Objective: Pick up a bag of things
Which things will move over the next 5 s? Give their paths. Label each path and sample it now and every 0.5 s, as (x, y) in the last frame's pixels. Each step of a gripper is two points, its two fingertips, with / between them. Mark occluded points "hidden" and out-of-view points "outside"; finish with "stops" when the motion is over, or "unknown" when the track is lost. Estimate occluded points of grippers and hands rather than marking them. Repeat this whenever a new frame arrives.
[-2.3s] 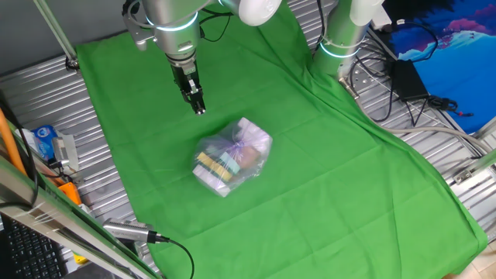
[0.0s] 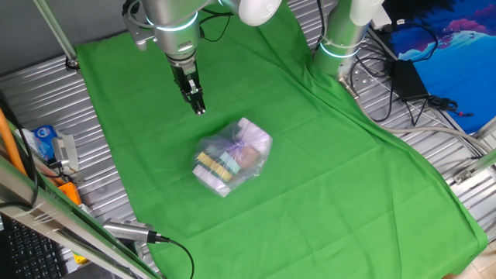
gripper: (199, 114)/(185, 88) (199, 113)/(184, 89) (198, 109)/(187, 98) (193, 104)/(192, 104) stops

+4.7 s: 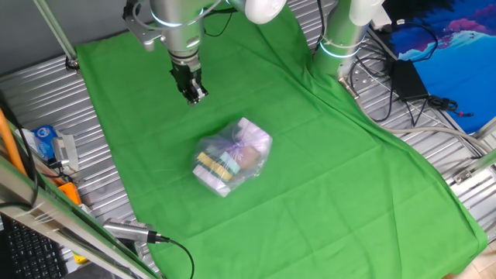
gripper: (192, 104)/(192, 104) (192, 104)/(192, 104) (192, 104)/(192, 104) (193, 104)/(193, 104) (193, 104)/(193, 104) (192, 104)/(192, 104) (196, 107)/(196, 107) (212, 112)/(212, 112) (230, 124)/(230, 124) (236, 130)/(236, 130) (236, 130)/(236, 130)

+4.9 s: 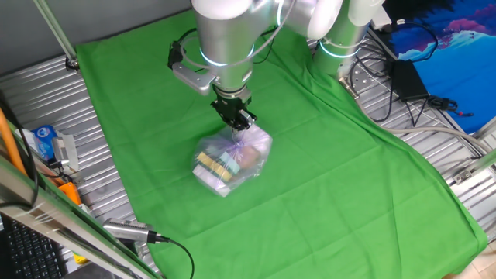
gripper: (236, 130)/(236, 130) (236, 130)/(236, 130) (236, 131)/(236, 131) (247, 134)/(242, 132) (247, 144)/(241, 141) (242, 145)/(236, 142) (243, 145)/(231, 139) (243, 146)/(231, 140) stops

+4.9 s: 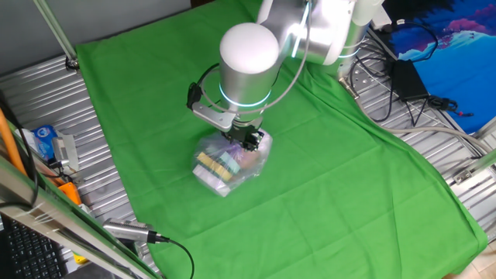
translucent purple plastic bag of items: (233, 157) (233, 157) (232, 156) (232, 156) (233, 150) (242, 136) (242, 136) (241, 131) (241, 125) (246, 120) (245, 124)
gripper: (247, 149)/(232, 141) (244, 148)/(237, 144) (240, 143)/(239, 142) (241, 131)/(240, 130) (247, 115)/(245, 115) (250, 106)/(248, 105) (253, 100)/(251, 100) (251, 93)/(250, 93) (252, 86)/(250, 85) stops

